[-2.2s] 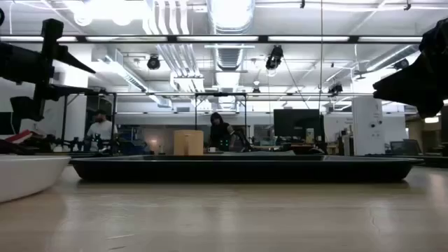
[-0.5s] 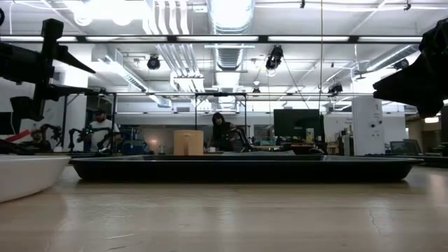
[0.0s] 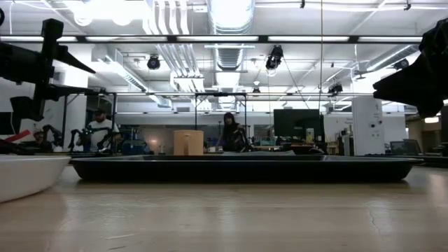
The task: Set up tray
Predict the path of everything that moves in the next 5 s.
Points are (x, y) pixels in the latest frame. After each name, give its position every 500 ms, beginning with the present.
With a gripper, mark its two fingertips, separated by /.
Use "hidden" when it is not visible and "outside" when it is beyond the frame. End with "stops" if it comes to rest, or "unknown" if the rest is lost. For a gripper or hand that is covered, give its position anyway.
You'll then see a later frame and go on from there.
robot's left gripper: (92, 86)/(96, 73) (92, 86)/(96, 73) (92, 86)/(96, 73) (92, 86)/(96, 73) (92, 86)/(96, 73) (92, 86)/(96, 73) (92, 87)/(96, 73) (93, 88)/(97, 74) (101, 83)/(103, 67) (95, 95)/(98, 77) (96, 109)/(100, 92)
robot's right gripper: (373, 87)/(372, 93) (373, 86)/(372, 92) (372, 83)/(372, 90) (372, 83)/(372, 90) (372, 83)/(372, 90) (372, 83)/(372, 90) (372, 83)/(371, 90) (363, 92)/(365, 96) stops

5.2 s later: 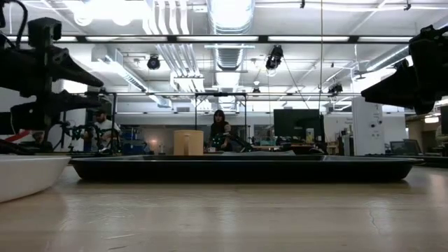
robot's left gripper: (99, 106)/(102, 92) (103, 99)/(103, 94) (115, 47)/(115, 40) (127, 12)/(132, 7) (132, 22)/(137, 17) (127, 28)/(135, 27) (155, 62)/(161, 66) (173, 85)/(174, 92) (172, 91)/(169, 95) (177, 109)/(170, 109) (178, 125)/(171, 126)
robot's right gripper: (361, 94)/(363, 98) (363, 95)/(363, 100) (356, 26)/(356, 35) outside/(335, 11) (314, 13)/(318, 22) (261, 92)/(271, 93) (247, 88)/(255, 91) (246, 82)/(253, 85) (248, 76)/(252, 80) (253, 77)/(257, 81) (258, 83)/(261, 86)

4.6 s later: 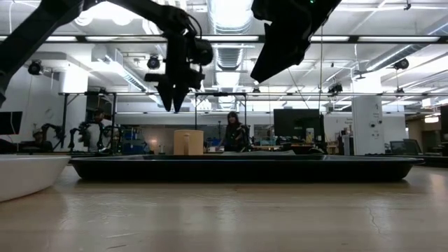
tan mug: (188, 144) (188, 144) (188, 140) (188, 134) (188, 128) (165, 130) (162, 134) (164, 142) stops
robot's left gripper: (175, 113)/(168, 113) (180, 126)/(173, 127) (183, 132)/(175, 133) (182, 135)/(182, 135) (177, 115)/(177, 115) (149, 110)/(149, 110) (146, 121)/(146, 121) (148, 130)/(148, 130) (155, 126)/(152, 126) (134, 101)/(127, 100) (79, 72)/(67, 69)
robot's right gripper: (254, 77)/(257, 81) (261, 87)/(264, 90) (263, 92)/(266, 95) (264, 92)/(266, 95) (265, 91)/(267, 95) (265, 90)/(267, 94) (262, 85)/(264, 91) (262, 85)/(264, 91) (264, 84)/(264, 90) (266, 86)/(265, 91) (271, 97)/(270, 101)

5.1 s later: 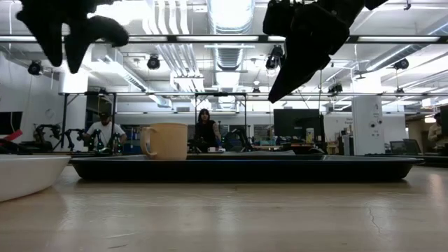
white plate: (27, 176) (27, 176) (27, 176) (26, 173) (24, 154) (33, 122) (92, 88) (153, 74) (193, 74) (227, 46) (216, 53)
robot's left gripper: (74, 73)/(63, 70) (36, 122)/(27, 120) outside outside outside outside (89, 46)/(89, 46) (150, 62)/(150, 62) (179, 67)/(179, 67) (203, 70)/(203, 70) (195, 75)/(195, 75)
robot's right gripper: (271, 96)/(269, 100) (271, 89)/(268, 95) (274, 93)/(272, 98) (274, 93)/(271, 98) (274, 93)/(271, 98) (274, 93)/(271, 99) (269, 64)/(269, 69) (307, 49)/(310, 52) outside/(311, 14) (318, 6)/(296, 22) (290, 38)/(270, 50)

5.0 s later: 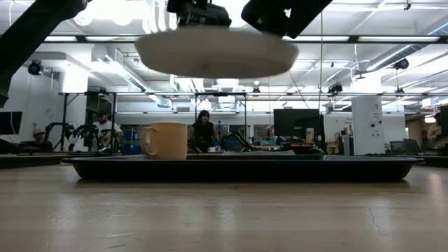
white plate: (216, 53) (213, 51) (210, 48) (207, 46) (208, 44) (211, 50) (228, 79) (246, 118) (250, 131) (243, 146) (239, 162)
robot's left gripper: (195, 75)/(195, 75) (192, 70)/(192, 70) (193, 67)/(193, 67) (193, 65)/(193, 65) (192, 64)/(192, 64) (193, 64)/(193, 64) (190, 60)/(191, 52) (164, 5)/outside outside (152, 5)/outside (152, 6)/outside
robot's right gripper: (290, 38)/(270, 50) (280, 39)/(261, 49) (268, 38)/(250, 46) (263, 35)/(250, 42) (260, 42)/(248, 47) (252, 42)/(252, 42) (262, 56)/(262, 56) (265, 104)/(265, 104) (257, 120)/(257, 120) (250, 143)/(250, 143) (247, 170)/(247, 170)

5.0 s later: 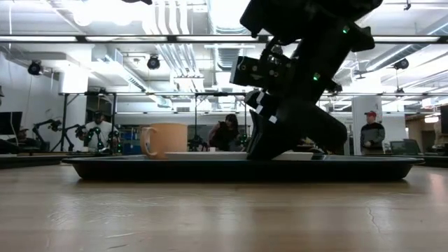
robot's left gripper: (152, 6)/outside (152, 6)/outside (152, 7)/outside (150, 19)/(151, 10) (155, 19)/(156, 11) (156, 18)/(157, 10) (157, 20)/(158, 12) stops
robot's right gripper: (247, 170)/(247, 170) (245, 169)/(245, 169) (232, 157)/(229, 154) (218, 124)/(215, 122) (321, 75)/(318, 79) outside outside outside outside outside outside

